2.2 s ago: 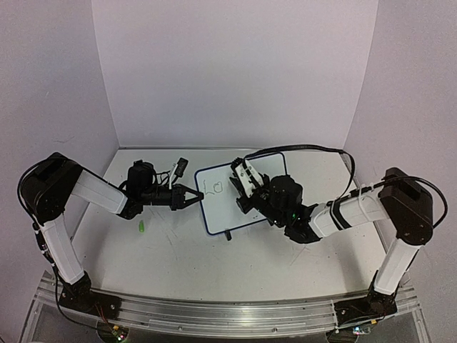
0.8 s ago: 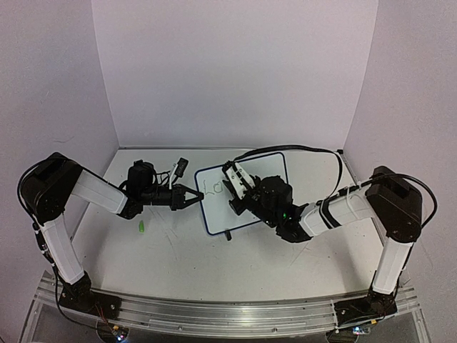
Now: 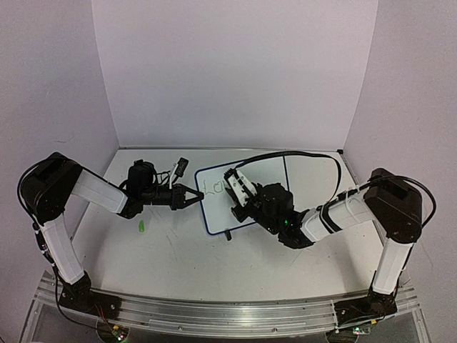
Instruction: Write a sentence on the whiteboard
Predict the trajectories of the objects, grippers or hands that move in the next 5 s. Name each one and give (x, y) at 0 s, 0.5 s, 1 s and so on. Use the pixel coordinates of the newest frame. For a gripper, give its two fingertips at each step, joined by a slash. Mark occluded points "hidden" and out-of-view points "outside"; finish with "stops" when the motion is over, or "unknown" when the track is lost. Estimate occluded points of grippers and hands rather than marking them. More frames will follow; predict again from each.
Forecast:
marker pen: (233, 196) (234, 189) (241, 188) (239, 189) (240, 188) (241, 186) (241, 186) (238, 186) (238, 189) (242, 193) (247, 193)
right gripper: (225, 189)/(228, 187) (226, 181)/(229, 179) (233, 181)/(236, 179) (231, 182)/(234, 180) (231, 180)/(234, 179) (234, 179)/(237, 177) (233, 178)/(236, 177) (231, 178)/(233, 177) (230, 182)/(233, 181) (234, 186)/(237, 184) (239, 186)/(242, 184)

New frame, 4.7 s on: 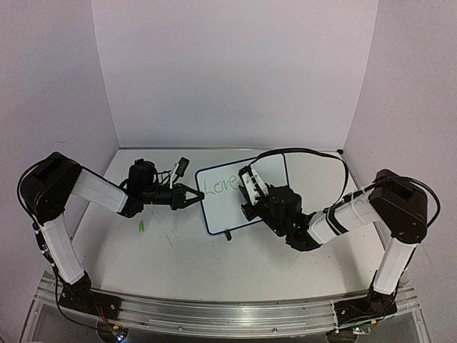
marker pen: (245, 194) (248, 192) (252, 189) (257, 184) (245, 190) (228, 206) (227, 207) (226, 207) (224, 208) (225, 212) (227, 215)
right gripper: (238, 186)/(241, 185) (240, 186)/(242, 184) (243, 183)/(246, 181) (248, 178)/(251, 176) (234, 184)/(237, 182) (216, 200)/(219, 198) (218, 201)/(221, 200) (216, 201)/(219, 199) (215, 202)/(217, 200) (216, 205)/(218, 204) (217, 208)/(220, 207)

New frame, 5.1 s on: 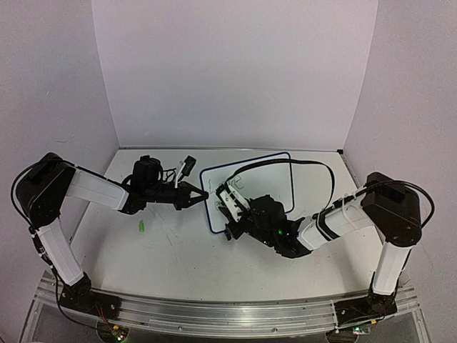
marker pen: (227, 214) (228, 211) (228, 211) (229, 214) (229, 220) (224, 226) (227, 220) (232, 217) (232, 217) (230, 218) (229, 221)
right gripper: (218, 208)/(221, 207) (218, 204)/(221, 203) (219, 204)/(222, 202) (221, 207)/(223, 206) (221, 214)/(224, 212) (216, 220)/(219, 218) (217, 213)/(220, 212) (223, 210)/(226, 209) (223, 210)/(226, 209) (221, 212)/(224, 210) (219, 216)/(222, 213)

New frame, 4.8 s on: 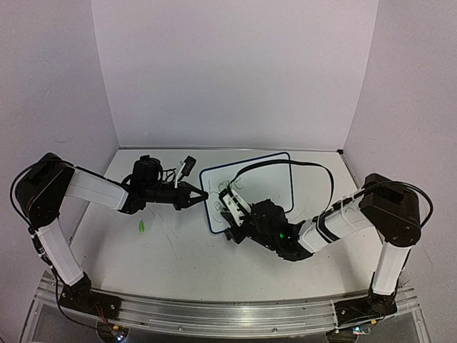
marker pen: (229, 219) (228, 226) (231, 205) (232, 204) (240, 200) (238, 201) (236, 202) (236, 204) (236, 210) (236, 212) (238, 208)
right gripper: (220, 213)/(223, 211) (218, 221)/(221, 219) (221, 198)/(224, 196) (223, 197)/(226, 195) (231, 193)/(234, 190) (229, 194)/(232, 192) (226, 195)/(229, 193) (227, 198)/(230, 196) (228, 204)/(231, 203) (228, 205)/(231, 204) (230, 201)/(233, 200)

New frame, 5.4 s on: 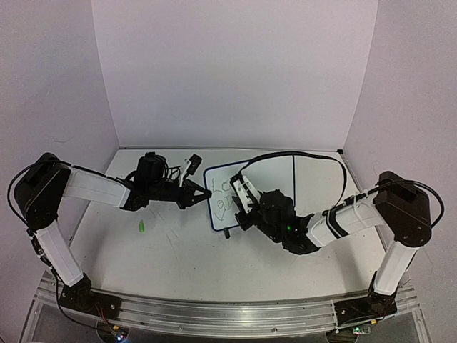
marker pen: (239, 204) (249, 201) (247, 201) (244, 202) (245, 201) (243, 204) (243, 206) (244, 208) (246, 208) (248, 206) (248, 204)
right gripper: (231, 197)/(234, 196) (241, 194)/(244, 193) (238, 195)/(241, 193) (235, 195)/(238, 193) (237, 194)/(240, 192) (235, 198)/(238, 196) (235, 200)/(238, 198) (236, 201)/(239, 200) (239, 201)/(242, 200) (241, 199)/(244, 198) (241, 197)/(244, 196)

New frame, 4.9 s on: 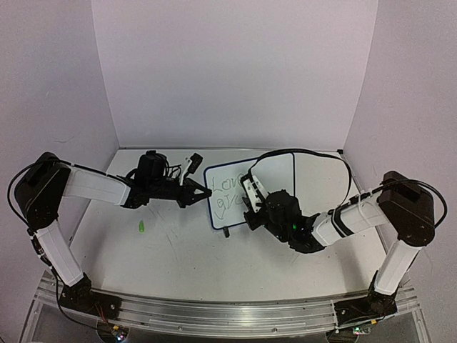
marker pen: (248, 204) (248, 202) (245, 197) (244, 198) (247, 198) (255, 197) stops
right gripper: (241, 198)/(244, 197) (241, 195)/(244, 194) (238, 189)/(241, 188) (236, 191)/(239, 189) (239, 191)/(242, 189) (246, 190)/(249, 188) stops

